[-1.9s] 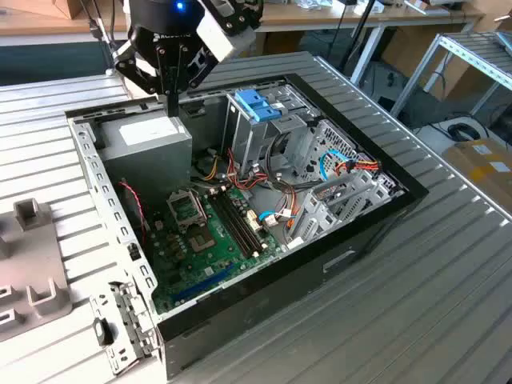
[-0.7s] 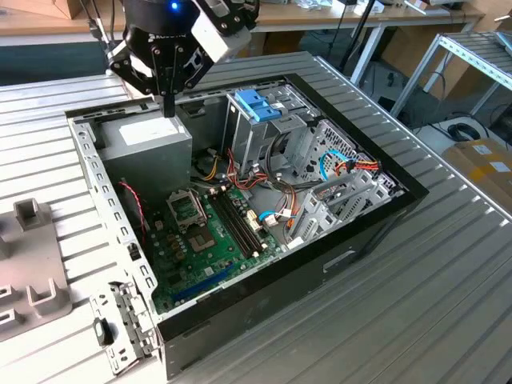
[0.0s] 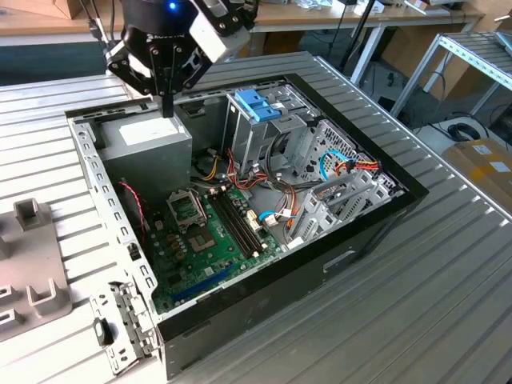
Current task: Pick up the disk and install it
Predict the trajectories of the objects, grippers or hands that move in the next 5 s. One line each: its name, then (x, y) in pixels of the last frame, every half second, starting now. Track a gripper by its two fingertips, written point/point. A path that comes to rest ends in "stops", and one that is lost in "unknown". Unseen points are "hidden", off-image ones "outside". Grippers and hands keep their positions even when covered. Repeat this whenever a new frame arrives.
gripper: (168, 116)/(168, 116) (166, 116)/(166, 116) (163, 117)/(162, 117) (161, 117)/(161, 118) (160, 118)/(159, 118) (158, 118)/(157, 118) (155, 119)/(155, 119) (152, 119)/(151, 119) (150, 120)/(149, 120) stops

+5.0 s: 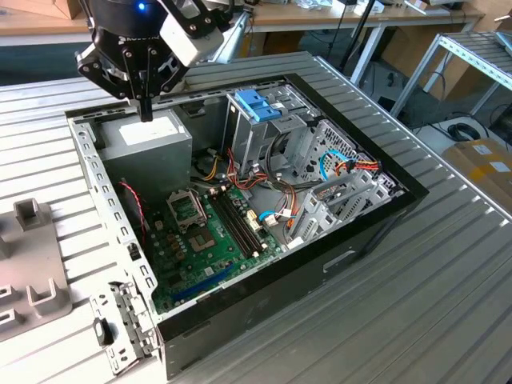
gripper: (148, 120)/(147, 120) (146, 121)/(146, 121) (144, 121)/(144, 121) (143, 121)/(142, 121) (140, 122)/(140, 122) (138, 122)/(138, 122) (137, 122)/(137, 122) (136, 123)/(135, 123) stops

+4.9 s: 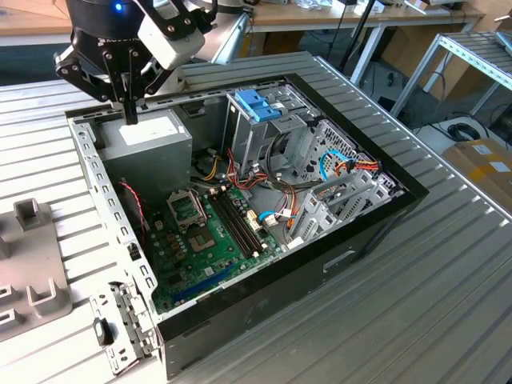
gripper: (133, 123)/(132, 123) (132, 123)/(131, 124) (130, 124)/(130, 124) (129, 124)/(129, 124) (128, 124)/(127, 124) (127, 125)/(126, 125) (125, 125)/(125, 125) (124, 125)/(123, 125) stops

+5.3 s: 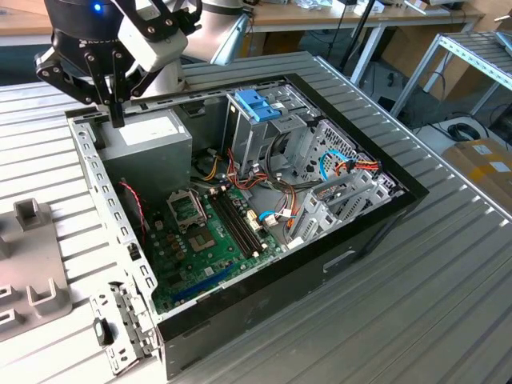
gripper: (120, 126)/(119, 126) (118, 126)/(118, 126) (117, 127)/(116, 127) (115, 127)/(114, 127) (113, 127)/(113, 127) (112, 128)/(112, 128) (110, 128)/(110, 128) (108, 128)/(107, 129) (105, 129)/(105, 129) stops

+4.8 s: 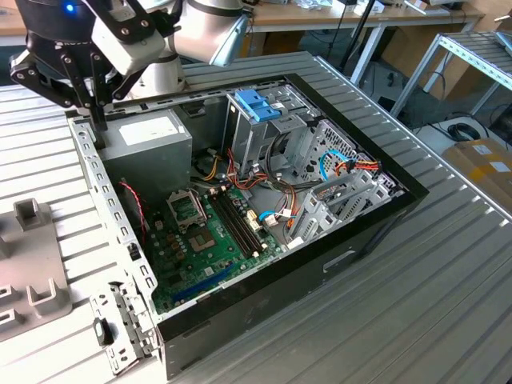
gripper: (103, 130)/(102, 130) (101, 130)/(101, 130) (100, 130)/(99, 130) (98, 130)/(98, 130) (97, 131)/(96, 131) (94, 131)/(94, 131) (93, 132)/(93, 132) (92, 132)/(91, 132) (90, 132)/(90, 132) stops

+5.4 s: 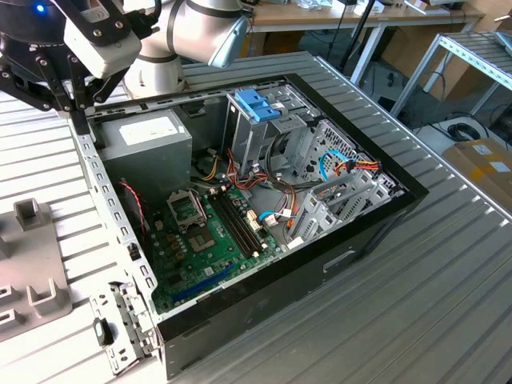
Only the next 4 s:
gripper: (85, 133)/(85, 133) (83, 134)/(82, 134) (81, 134)/(81, 134) (79, 135)/(78, 135) (76, 135)/(76, 135) (74, 136)/(73, 136) (71, 136)/(71, 136) stops

